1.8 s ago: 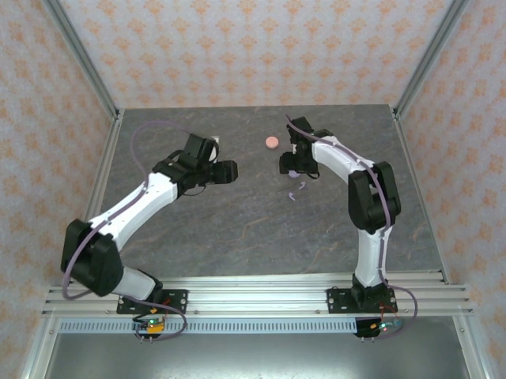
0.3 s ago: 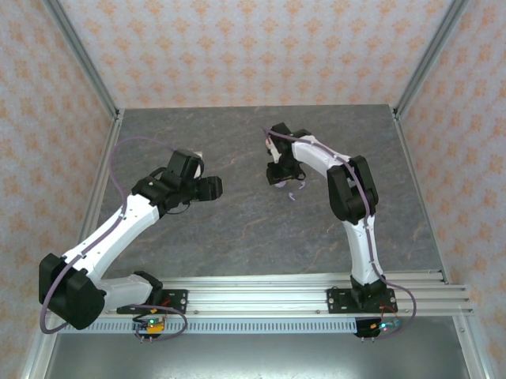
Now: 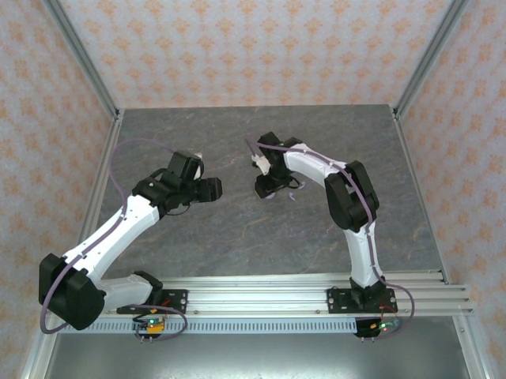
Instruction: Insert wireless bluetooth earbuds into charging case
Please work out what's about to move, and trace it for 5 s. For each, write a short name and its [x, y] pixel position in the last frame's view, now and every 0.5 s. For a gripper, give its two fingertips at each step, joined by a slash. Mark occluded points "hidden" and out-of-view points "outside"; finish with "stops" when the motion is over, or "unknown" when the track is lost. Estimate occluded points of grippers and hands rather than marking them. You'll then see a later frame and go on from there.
left gripper: [220, 191]/[220, 186] [220, 193]/[220, 188] [220, 193]/[220, 189] [238, 192]/[237, 185] [250, 193]/[250, 184] [255, 196]/[255, 187] [260, 200]/[260, 190] [265, 201]/[264, 193] [266, 202]/[265, 193] [265, 202]/[264, 194] [264, 188]/[263, 188]
right gripper: [264, 195]/[274, 189] [261, 204]/[271, 197] [260, 201]/[272, 194] [269, 200]/[276, 193] [274, 199]/[279, 192] [272, 200]/[278, 193] [271, 200]/[276, 193] [270, 201]/[276, 193] [270, 201]/[276, 193] [270, 202]/[276, 194] [278, 185]/[282, 185]

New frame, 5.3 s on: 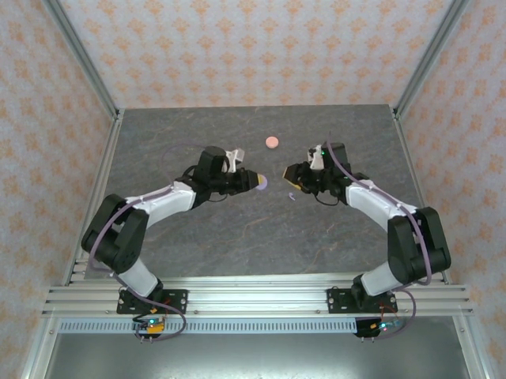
purple round charging case: [260, 182] [259, 163] [258, 161] [257, 162] [257, 163] [257, 170] [257, 173] [258, 173] [257, 171] [256, 171] [259, 174]
left gripper: [263, 179]/[262, 184] [263, 163]/[260, 164] [261, 161]/[259, 163] [262, 163]/[259, 162] [263, 165]/[259, 162] [263, 172]/[258, 168] [263, 174]/[258, 171] [263, 174]/[259, 171] [261, 173]/[257, 170] [260, 173]/[256, 170] [263, 177]/[257, 172]
right gripper: [283, 175]/[286, 179] [275, 163]/[277, 165] [266, 163]/[268, 165] [263, 163]/[265, 165] [260, 163]/[263, 165] [260, 170]/[263, 171] [260, 172]/[263, 173] [261, 172]/[263, 173] [264, 169]/[267, 170] [266, 167]/[268, 168] [264, 170]/[266, 172]

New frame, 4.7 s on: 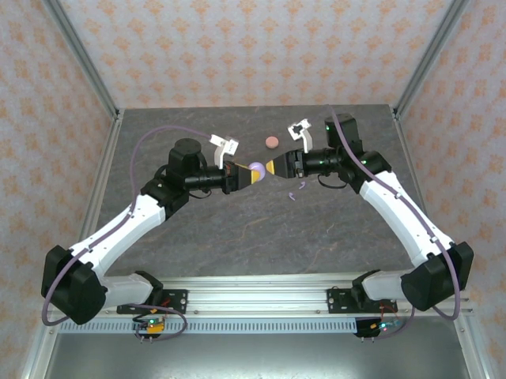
purple round charging case: [256, 171] [260, 176] [262, 178] [262, 177] [260, 175] [260, 176] [261, 179] [258, 182] [255, 184] stops
left gripper: [260, 174]/[256, 171] [265, 179]/[258, 174] [266, 182]/[260, 176] [267, 182]/[261, 175] [269, 180]/[263, 175] [269, 181]/[260, 175] [268, 185]/[257, 177] [265, 189]/[254, 180] [262, 192]/[251, 183] stops
right gripper: [266, 167]/[268, 168] [263, 172]/[265, 174] [260, 176]/[262, 177] [259, 173]/[262, 176] [260, 173]/[263, 175] [263, 173]/[265, 176] [269, 171]/[271, 174] [278, 165]/[280, 168] [287, 159]/[289, 163] [292, 170]/[297, 173] [297, 182]/[305, 184]

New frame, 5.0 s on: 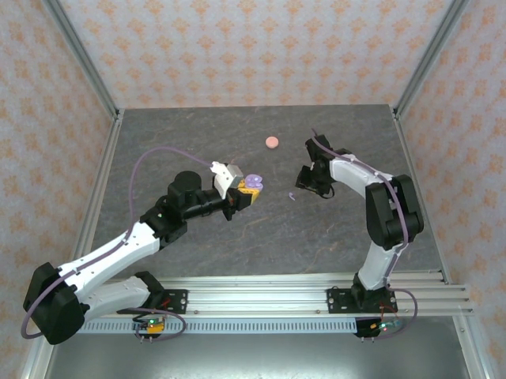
purple round charging case: [253, 183] [252, 183] [252, 183] [251, 183] [251, 183] [251, 182] [250, 183] [250, 183] [252, 188] [258, 188] [268, 185]
left gripper: [259, 191]/[249, 183] [259, 191]/[248, 183] [258, 190]/[248, 183] [258, 190]/[247, 182] [257, 190]/[247, 182] [257, 189]/[247, 182] [256, 190]/[246, 182] [256, 190]/[246, 183] [258, 194]/[248, 187] [264, 193]/[255, 187] [274, 189]/[265, 184]
right gripper: [297, 182]/[305, 184] [297, 181]/[305, 184] [297, 181]/[306, 183] [295, 181]/[304, 183] [291, 183]/[299, 183] [291, 183]/[296, 183] [292, 184]/[296, 184] [292, 184]/[296, 184] [289, 178]/[293, 179] [285, 172]/[288, 173] [280, 166]/[282, 169]

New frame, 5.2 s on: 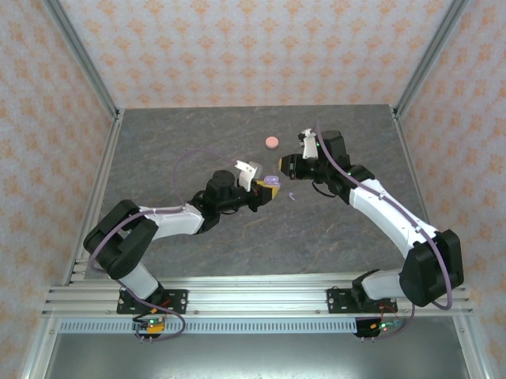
left gripper: [278, 188]/[269, 182] [284, 182]/[274, 176] [285, 179]/[275, 174] [285, 180]/[275, 174] [285, 180]/[275, 174] [285, 180]/[275, 174] [285, 182]/[275, 176] [286, 184]/[276, 177] [287, 187]/[276, 180] [281, 190]/[270, 183] [280, 191]/[268, 184]
right gripper: [278, 164]/[280, 167] [276, 165]/[278, 167] [275, 165]/[277, 167] [276, 169]/[277, 171] [277, 171]/[278, 174] [277, 174]/[279, 176] [277, 175]/[278, 178] [277, 175]/[278, 178] [281, 174]/[282, 177] [275, 183]/[277, 186] [275, 183]/[276, 185]

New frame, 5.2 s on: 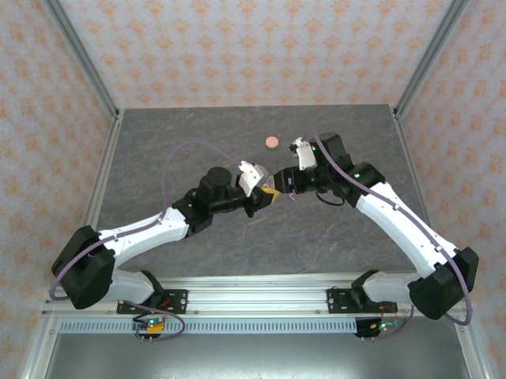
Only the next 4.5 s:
purple round charging case: [271, 185] [270, 186] [269, 186] [269, 186] [269, 186] [268, 184] [263, 184] [255, 187] stops
purple earbud: hidden hidden hidden hidden hidden hidden [268, 185] [260, 188] stops
left gripper: [279, 192]/[268, 185] [278, 193]/[267, 186] [277, 192]/[266, 186] [277, 193]/[266, 186] [277, 192]/[266, 186] [275, 190]/[264, 184] [269, 191]/[258, 183] [262, 195]/[250, 186] stops
right gripper: [274, 182]/[276, 185] [274, 182]/[276, 185] [273, 182]/[275, 184] [272, 183]/[273, 185] [271, 183]/[273, 185] [282, 179]/[284, 182] [291, 182]/[294, 183] [287, 193]/[294, 191] stops

